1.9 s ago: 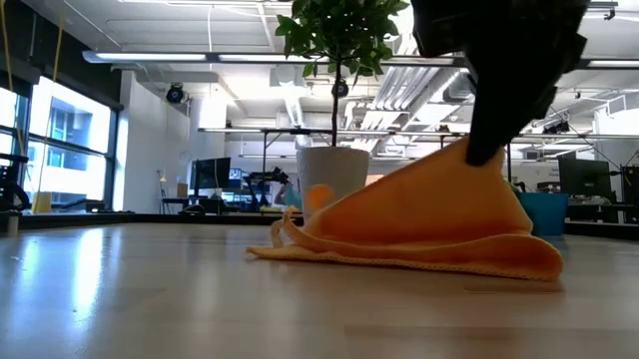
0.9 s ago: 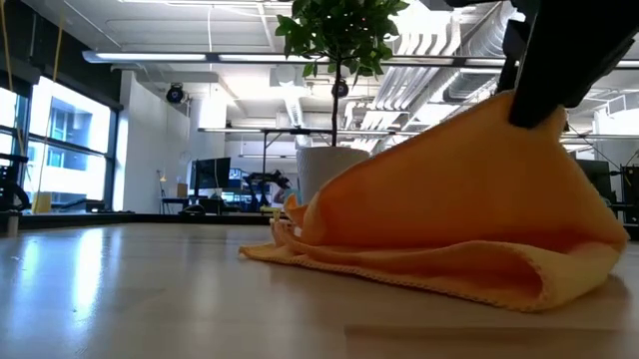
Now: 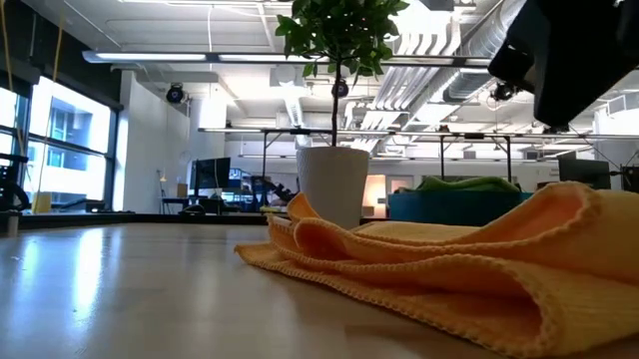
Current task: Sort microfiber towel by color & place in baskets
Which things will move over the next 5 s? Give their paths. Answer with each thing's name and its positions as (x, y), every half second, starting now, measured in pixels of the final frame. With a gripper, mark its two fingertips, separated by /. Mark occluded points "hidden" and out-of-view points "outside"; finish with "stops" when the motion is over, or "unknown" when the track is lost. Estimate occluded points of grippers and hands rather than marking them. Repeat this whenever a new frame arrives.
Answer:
orange microfiber towel: (494, 271) (494, 271) (482, 271) (458, 267) (423, 244) (380, 201) (382, 196) (384, 192) (400, 185) (414, 172) (417, 169)
robot's right gripper: (637, 42)/(556, 114) outside/(565, 151) outside/(617, 290) outside/(553, 336) (551, 323)/(549, 322) (381, 170)/(381, 170) (379, 182)/(379, 182) (395, 161)/(395, 161) (430, 155)/(430, 155) (448, 137)/(448, 137) (445, 135)/(445, 135)

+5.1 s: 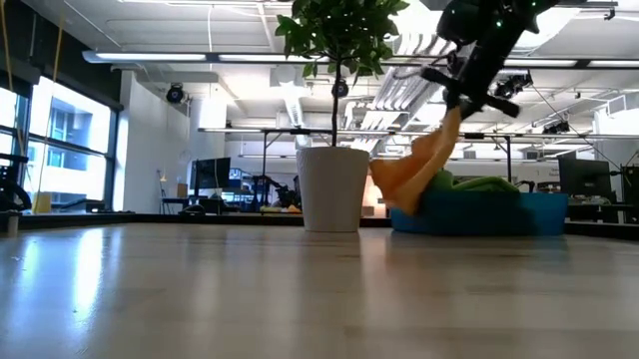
orange microfiber towel: (417, 169) (413, 171) (416, 151) (422, 137) (411, 122) (401, 107) (425, 143) (465, 152) (474, 168) (483, 183) (483, 183)
robot's right gripper: (444, 136)/(444, 136) (444, 136)/(444, 136) (442, 117)/(442, 117) (431, 99)/(431, 99) (413, 78)/(413, 78) (404, 65)/(404, 65) (432, 101)/(432, 101) (478, 124)/(478, 124) (471, 123)/(487, 124) (452, 106)/(465, 113) (444, 73)/(454, 88)

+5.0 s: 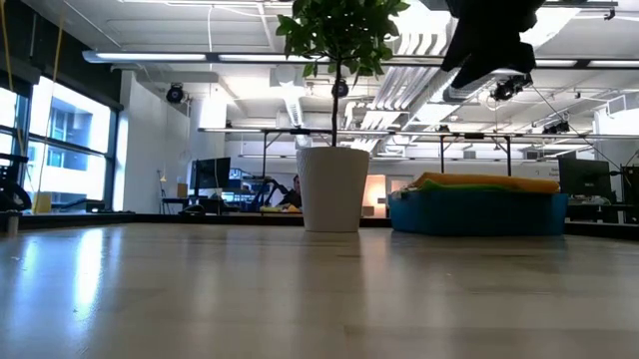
blue microfiber towel: hidden hidden hidden (7, 215) (18, 235) (165, 237) (409, 225) (411, 227) (411, 227) (411, 228) (409, 222)
robot's left gripper: outside outside outside outside (38, 238)/(38, 241) (332, 201)/(332, 201) (420, 157)/(423, 155) (411, 165)/(426, 152) (326, 182)/(310, 191) (327, 180)/(321, 186) (336, 163)/(336, 163)
robot's right gripper: (444, 73)/(454, 88) (474, 61)/(474, 83) (510, 64)/(504, 89) (507, 59)/(500, 85) (499, 59)/(494, 84) (477, 63)/(476, 85) (460, 61)/(464, 81) (450, 56)/(456, 78) (429, 134)/(436, 148) (415, 118)/(423, 137) (408, 107)/(409, 122)

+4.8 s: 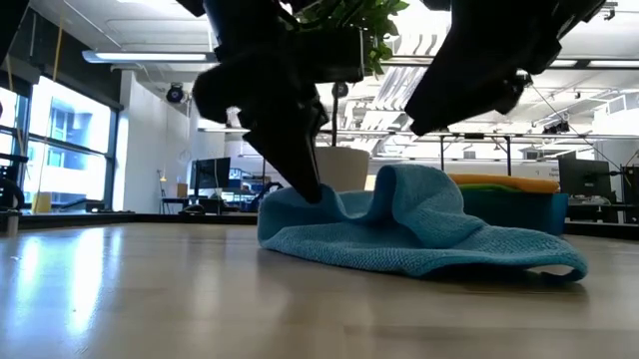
blue microfiber towel: (410, 228) (407, 211) (404, 194) (411, 195) (419, 196) (419, 197) (418, 196) (441, 200) (464, 187) (481, 187) (491, 187)
robot's left gripper: (319, 188)/(319, 188) (386, 92)/(386, 92) (376, 64)/(376, 64) (352, 48)/(352, 48) (347, 64)/(347, 64) (347, 69)/(347, 69) (329, 74)/(329, 73) (347, 83)/(350, 76) (437, 17)/outside (434, 28)/(445, 8) (436, 28)/(436, 5)
robot's right gripper: (413, 115)/(418, 131) (400, 103)/(401, 115) (405, 116)/(409, 123) (469, 166)/(470, 163) (478, 172)/(480, 171) (497, 216)/(500, 214) (518, 182)/(518, 182) (515, 87)/(515, 87) (533, 13)/(533, 13) outside outside

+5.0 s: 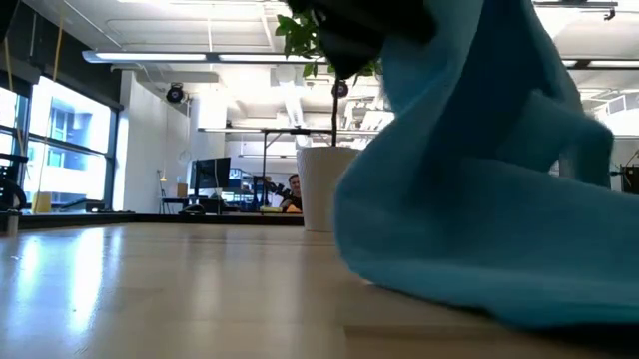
blue microfiber towel: (491, 187) (529, 135) (513, 131) (504, 130) (500, 130) (492, 130) (430, 121) (337, 112) (303, 101) (286, 77) (273, 84)
robot's left gripper: (436, 28)/(436, 5) (460, 25)/(461, 9) (459, 59)/(461, 54) (454, 63)/(457, 56) (483, 29)/(489, 17) (476, 137)/(483, 130) (349, 84)/(349, 84) (164, 14)/(164, 14) outside outside outside

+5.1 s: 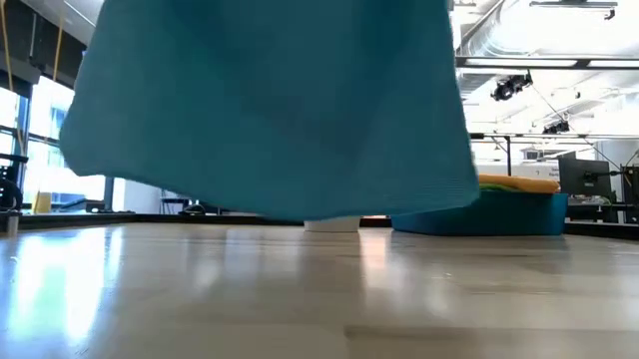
blue microfiber towel: (278, 90) (315, 80) (329, 116) (339, 133) (320, 141) (303, 140) (299, 134) (315, 118) (308, 135) (294, 173) (294, 191)
robot's left gripper: outside outside (205, 15)/(205, 15) (224, 63)/(224, 63) (217, 38)/(217, 38) (163, 78)/(163, 78) (156, 43)/(156, 43) (202, 32)/(202, 32) (209, 34)/(209, 34) (99, 124)/(99, 124) outside
robot's right gripper: outside outside (436, 10)/(436, 10) (427, 28)/(427, 28) (435, 68)/(435, 68) (430, 68)/(430, 68) (429, 62)/(429, 62) (418, 22)/(418, 22) (422, 45)/(422, 45) (471, 133)/(471, 133) (530, 144)/(530, 144)

